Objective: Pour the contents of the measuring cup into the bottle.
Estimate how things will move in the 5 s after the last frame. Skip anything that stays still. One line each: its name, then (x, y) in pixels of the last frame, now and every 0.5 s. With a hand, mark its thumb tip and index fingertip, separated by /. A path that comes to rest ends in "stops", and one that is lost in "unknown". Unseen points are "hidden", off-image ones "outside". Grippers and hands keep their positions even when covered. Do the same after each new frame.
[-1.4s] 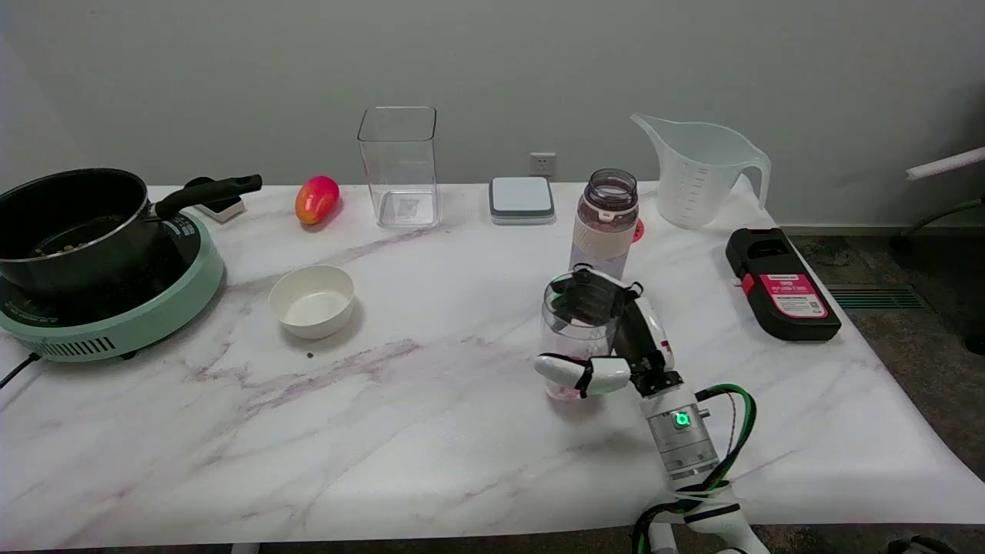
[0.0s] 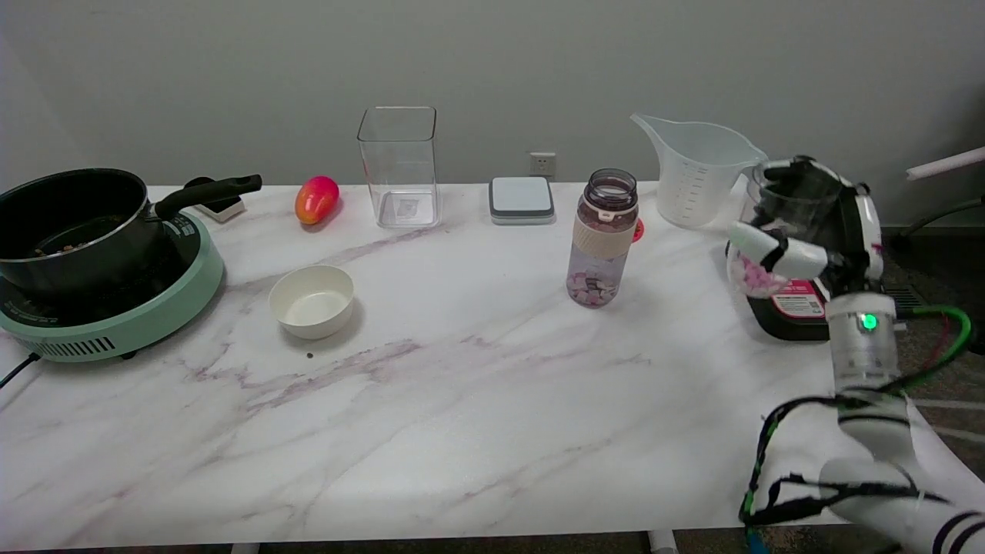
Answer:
clear measuring cup: (779, 228) (766, 153) (750, 97) (719, 111) (699, 125) (686, 138) (683, 140) (681, 141) (679, 141) (678, 135) (676, 130)
robot hand: (733, 232)/(765, 188) (721, 175)/(743, 111) (706, 133)/(717, 54) (682, 155)/(679, 77) (668, 172)/(653, 98) (660, 188)/(636, 117) (663, 187)/(635, 118) (665, 187)/(634, 119) (667, 186)/(634, 120) (668, 183)/(633, 116) (669, 178)/(633, 113)

